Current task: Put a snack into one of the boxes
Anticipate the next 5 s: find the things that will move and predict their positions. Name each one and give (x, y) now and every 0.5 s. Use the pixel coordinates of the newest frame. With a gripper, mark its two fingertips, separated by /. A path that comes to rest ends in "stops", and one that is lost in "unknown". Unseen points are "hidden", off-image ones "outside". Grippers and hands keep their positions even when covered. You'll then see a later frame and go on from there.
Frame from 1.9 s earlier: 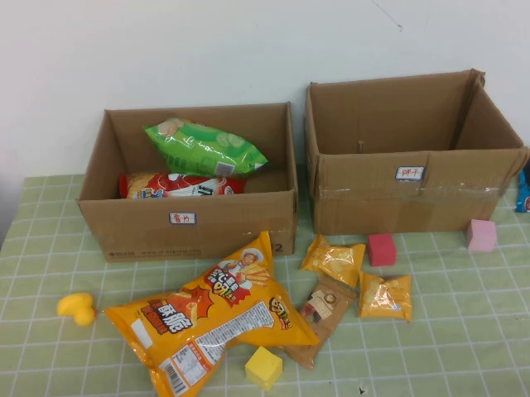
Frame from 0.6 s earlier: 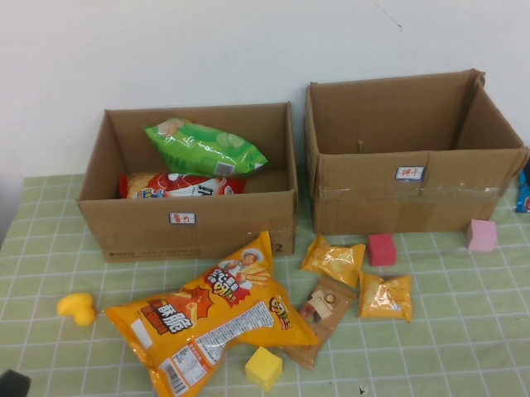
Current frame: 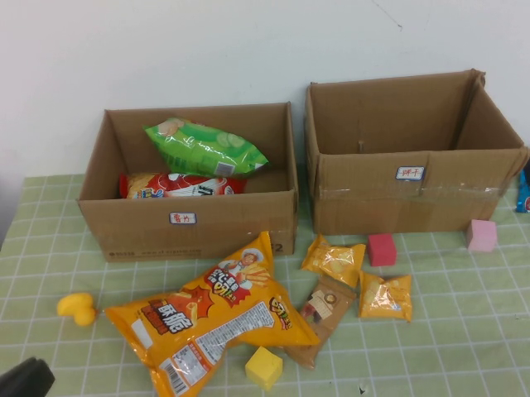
large orange chip bag: (209, 316) (209, 316) (209, 317) (211, 319) (211, 301) (205, 195) (200, 89) (197, 87) (195, 110) (193, 134) (193, 139)
small orange snack packet: (385, 296) (385, 296) (385, 296) (385, 296) (385, 296) (385, 296) (385, 296) (385, 296) (385, 296) (385, 296) (388, 259)
left gripper: (53, 376)/(36, 358) (80, 375)/(69, 366) (173, 393)/(150, 382) (211, 382)/(194, 356) (237, 353)/(225, 314) (218, 249)/(205, 210) (198, 146)/(185, 105) (188, 151)/(180, 118) (180, 184)/(180, 159) (171, 218)/(179, 201) (151, 267)/(159, 252)
right gripper: outside outside outside outside outside outside outside outside outside (388, 294)/(422, 293) (391, 261)/(422, 268)

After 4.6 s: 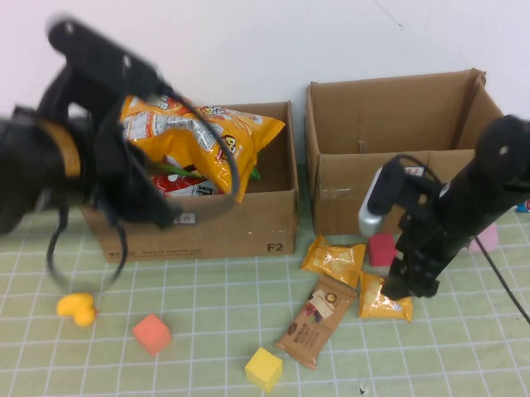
small orange snack packet: (385, 296) (389, 250) (392, 203) (395, 166) hidden hidden hidden hidden hidden hidden hidden
left gripper: (170, 224)/(179, 209) (146, 278)/(153, 263) (123, 331)/(128, 317) (104, 374)/(108, 360) outside outside outside outside outside outside outside
right gripper: (388, 294)/(422, 293) (391, 252)/(421, 262) (395, 211)/(421, 231) (398, 178)/(420, 207) outside outside outside outside outside outside outside

